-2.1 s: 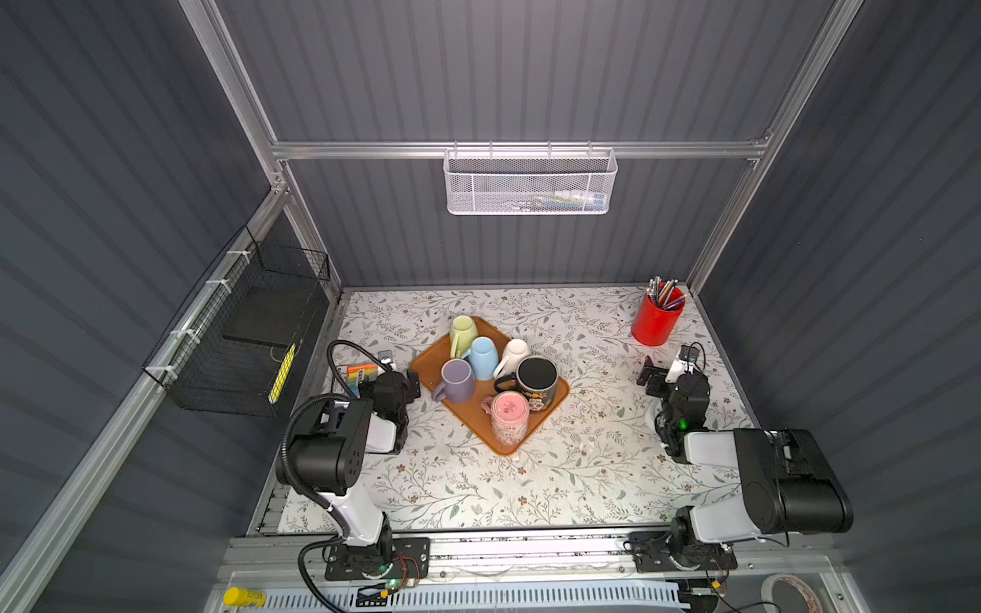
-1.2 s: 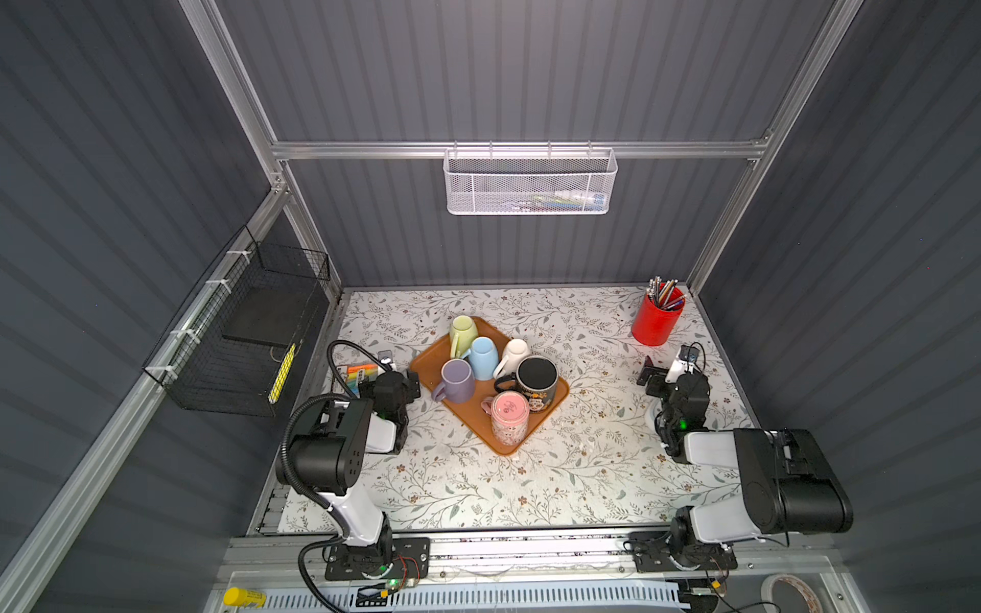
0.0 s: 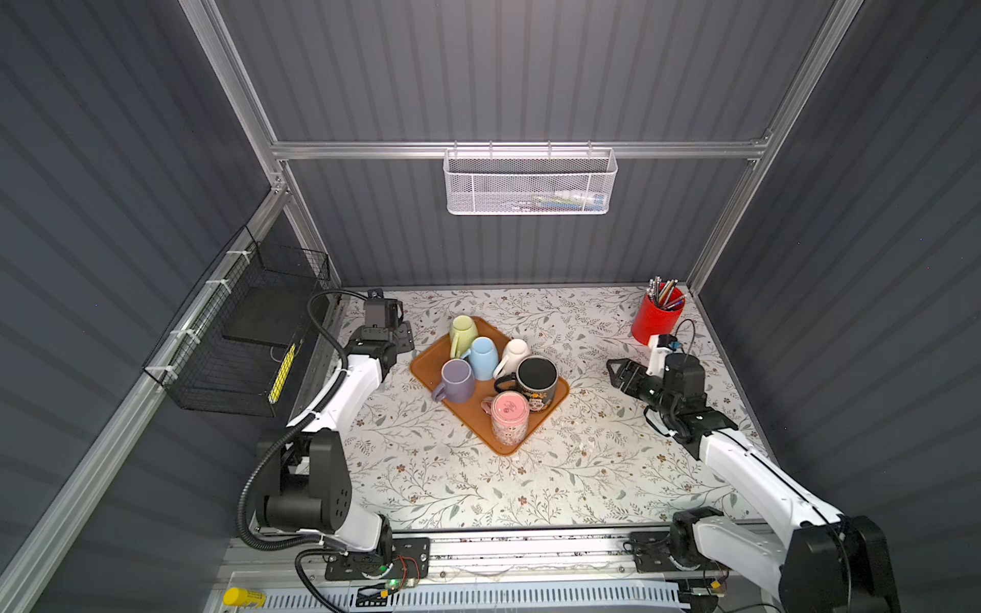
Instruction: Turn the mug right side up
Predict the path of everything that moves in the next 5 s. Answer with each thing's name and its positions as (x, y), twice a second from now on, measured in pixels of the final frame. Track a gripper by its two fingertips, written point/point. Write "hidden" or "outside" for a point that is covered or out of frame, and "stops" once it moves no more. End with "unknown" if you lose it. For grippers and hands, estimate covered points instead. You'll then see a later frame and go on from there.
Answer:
robot's left gripper: (373, 337)/(402, 331) (402, 351)/(418, 350) (410, 362)/(420, 362) (412, 366)/(414, 366) (412, 367)/(413, 367) (412, 369)/(413, 369) (424, 383)/(425, 383) (402, 364)/(414, 362) (405, 366)/(413, 365) stops
robot's right gripper: (611, 362)/(633, 372) (573, 380)/(591, 388) (565, 374)/(581, 382) (562, 374)/(577, 381) (559, 376)/(571, 383) (559, 378)/(572, 384) (561, 381)/(574, 387) (561, 381)/(573, 386) stops

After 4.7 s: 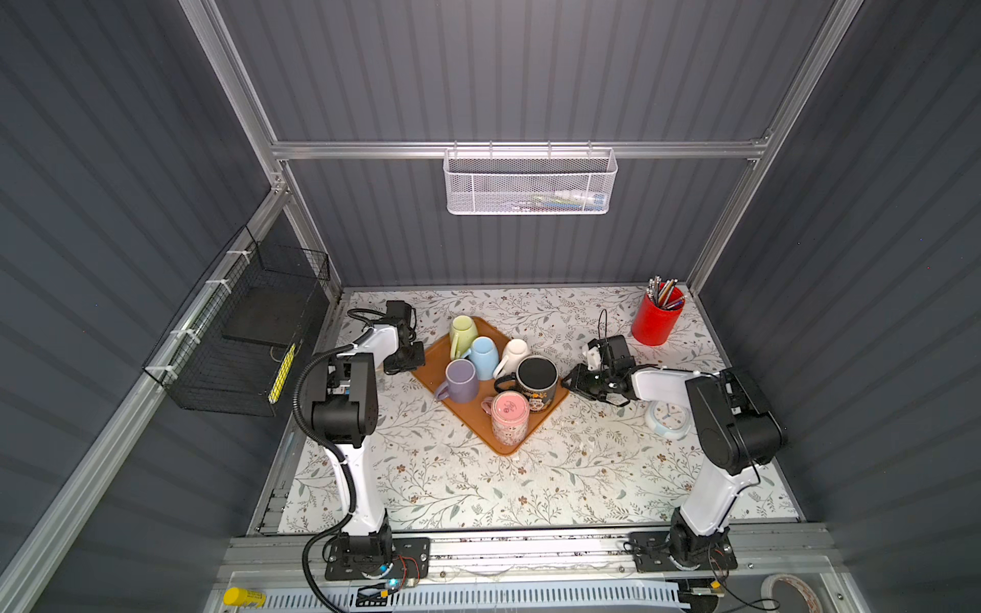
orange tray: (489, 385) (489, 385) (489, 385) (489, 385) (489, 385) (493, 388) (500, 395) stops
light green mug: (463, 336) (463, 336) (463, 336) (463, 336) (463, 336) (464, 340) (464, 352) (464, 360) stops
purple mug: (460, 382) (460, 382) (460, 382) (460, 382) (460, 382) (464, 386) (475, 397) (481, 405) stops
black mug: (533, 382) (533, 382) (533, 382) (533, 382) (533, 382) (538, 382) (549, 383) stops
pink mug: (509, 417) (509, 417) (509, 417) (509, 417) (509, 417) (516, 419) (535, 423) (546, 425) stops
robot's left gripper: (412, 367)/(414, 367) (412, 369)/(414, 368) (413, 369)/(414, 369) (413, 370)/(414, 369) (413, 371)/(414, 370) (415, 379)/(416, 378) (419, 400)/(420, 399) (447, 428)/(448, 428) (436, 438)/(440, 437) (420, 396)/(434, 391) (423, 377)/(441, 375)
robot's right gripper: (561, 383)/(570, 387) (558, 379)/(566, 383) (559, 381)/(567, 385) (563, 386)/(566, 387) (564, 388)/(567, 389) (570, 387)/(572, 387) (577, 385)/(579, 385) (580, 383)/(582, 383) (580, 383)/(582, 383) (579, 382)/(591, 385) (586, 389)/(595, 393)

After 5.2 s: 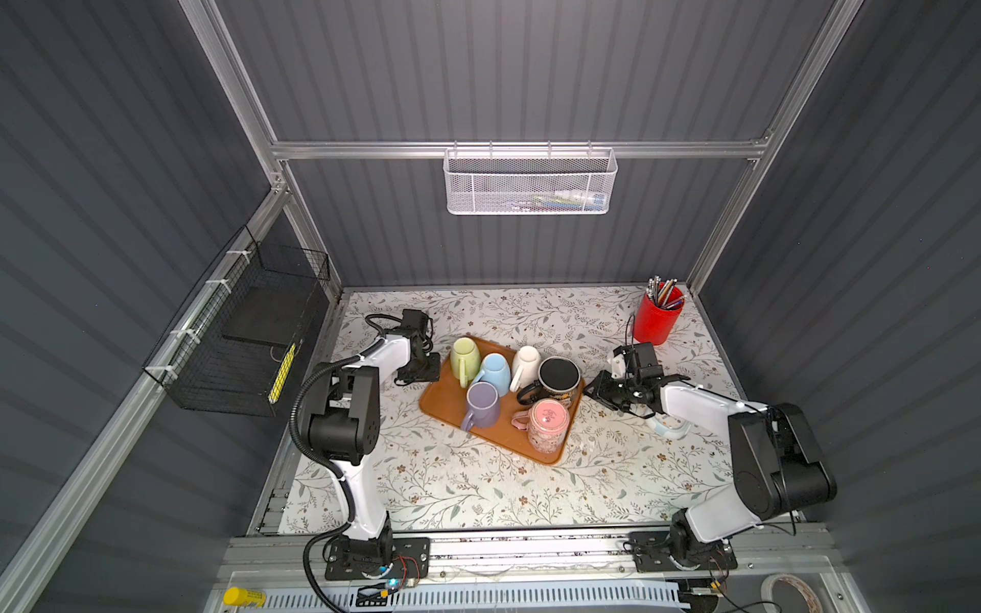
orange tray: (503, 400) (503, 400) (503, 400) (503, 400) (501, 398) (501, 398) (501, 398) (506, 401) (515, 408) (522, 416) (526, 423)
light green mug: (464, 360) (464, 360) (464, 360) (464, 360) (463, 360) (463, 360) (463, 360) (465, 368) (468, 381) (473, 392) (477, 403)
light blue mug: (494, 374) (494, 374) (494, 374) (494, 374) (492, 374) (492, 374) (492, 372) (496, 378) (502, 388) (507, 397) (512, 405)
purple mug: (481, 405) (481, 405) (481, 405) (481, 405) (481, 405) (481, 405) (481, 405) (490, 411) (503, 423) (510, 433) (515, 441)
white mug: (524, 366) (524, 366) (524, 366) (524, 366) (523, 365) (523, 365) (523, 363) (525, 365) (528, 371) (531, 378) (535, 386)
black mug: (555, 383) (555, 383) (553, 383) (553, 383) (552, 380) (552, 380) (552, 379) (556, 377) (563, 379) (568, 385) (573, 392)
pink mug: (546, 425) (546, 425) (546, 425) (546, 425) (544, 423) (544, 423) (547, 421) (558, 419) (572, 421) (581, 428) (586, 437)
robot's left gripper: (422, 378)/(438, 377) (427, 367)/(438, 367) (429, 368)/(439, 368) (427, 366)/(440, 366) (434, 362)/(446, 363) (435, 372)/(443, 373) (439, 372)/(440, 372) (439, 381)/(441, 381) (445, 404)/(446, 404) (447, 412)/(448, 412) (435, 398)/(446, 397)
robot's right gripper: (584, 391)/(592, 396) (577, 393)/(584, 398) (574, 391)/(581, 396) (575, 392)/(580, 396) (575, 391)/(579, 394) (575, 391)/(579, 394) (576, 389)/(578, 391) (578, 383)/(580, 384) (584, 383)/(586, 384) (589, 386)/(591, 387) (605, 380)/(615, 385)

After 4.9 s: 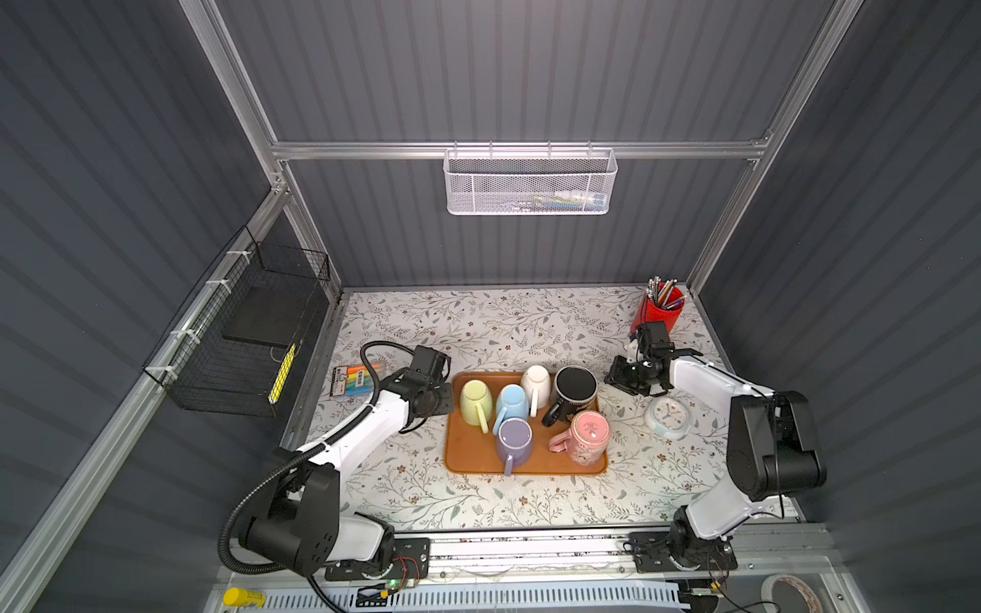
robot's left gripper: (436, 404)/(446, 403) (436, 400)/(457, 398) (454, 411)/(483, 412) (455, 408)/(485, 408) (453, 414)/(477, 414) (455, 417)/(472, 418) (458, 412)/(475, 413) (460, 413)/(474, 414) (465, 413)/(470, 413) stops
robot's right gripper: (604, 380)/(613, 384) (616, 360)/(633, 368) (617, 363)/(638, 372) (611, 363)/(632, 372) (603, 366)/(624, 374) (599, 366)/(620, 373) (599, 365)/(620, 373) (597, 365)/(619, 372) stops

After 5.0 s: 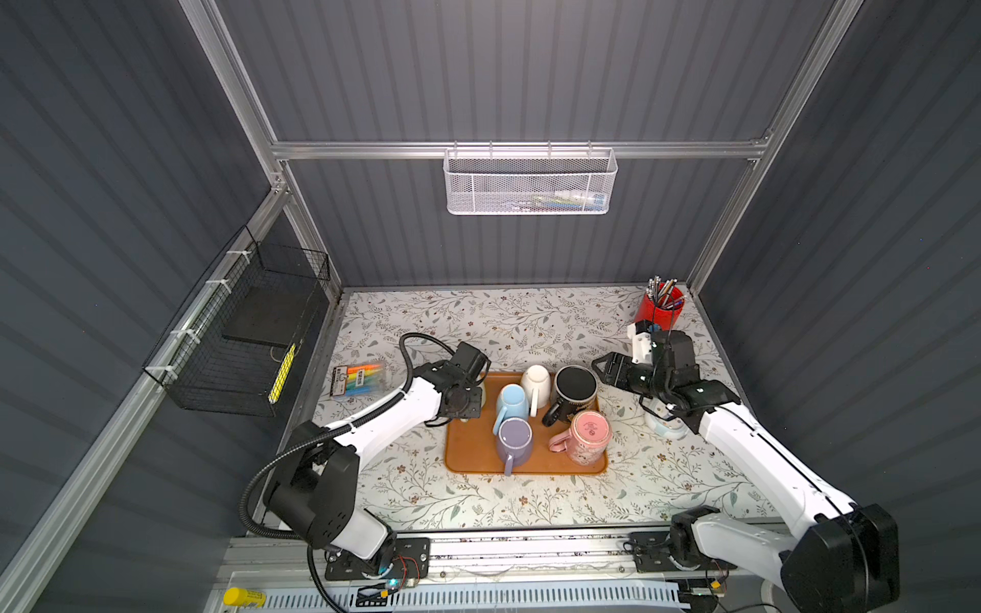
light green mug: (472, 397) (471, 375) (479, 354) (502, 330) (521, 305) (533, 294) (534, 283) (534, 275) stops
robot's left gripper: (461, 407)/(467, 407) (460, 392)/(466, 392) (470, 375)/(476, 375) (498, 349)/(502, 348) (520, 328)/(524, 327) (532, 316)/(535, 315) (536, 305)/(539, 304) (533, 296)/(536, 296) stops
robot's right gripper: (593, 364)/(613, 370) (589, 364)/(606, 368) (580, 365)/(592, 367) (574, 363)/(577, 359) (566, 356)/(564, 351) (562, 339)/(558, 335) (558, 322)/(552, 319) (555, 317)/(549, 314) (549, 302)/(543, 302) (547, 294)/(542, 296) (545, 293)/(542, 294)

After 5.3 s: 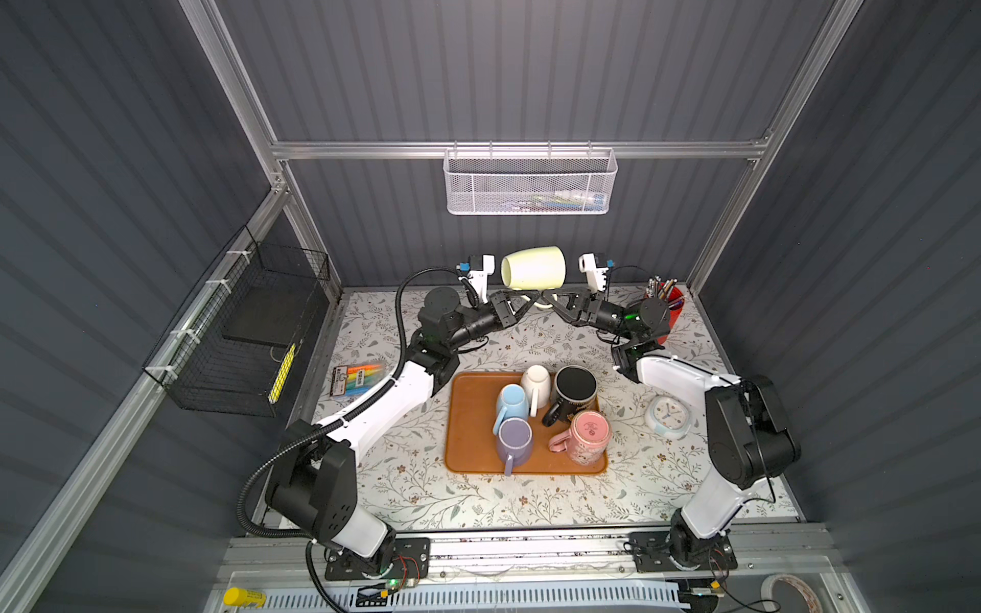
light green mug: (533, 270) (535, 276) (546, 289) (560, 306) (576, 318) (587, 317) (592, 318) stops
robot's left gripper: (537, 295)/(539, 294) (531, 304)/(539, 301) (512, 313)/(527, 310) (476, 337)/(507, 336) (443, 362)/(480, 358) (438, 374)/(476, 371) (435, 378)/(474, 378) (438, 381)/(476, 381) (440, 381)/(478, 383) (447, 384)/(482, 389) (466, 393)/(497, 403)
robot's right gripper: (543, 294)/(541, 295) (544, 298)/(543, 299) (555, 307)/(554, 309) (565, 324)/(568, 326) (583, 330)/(587, 331) (591, 332)/(596, 333) (594, 330)/(599, 330) (597, 334)/(602, 334) (595, 333)/(603, 332) (589, 329)/(609, 327) (594, 316)/(624, 316)

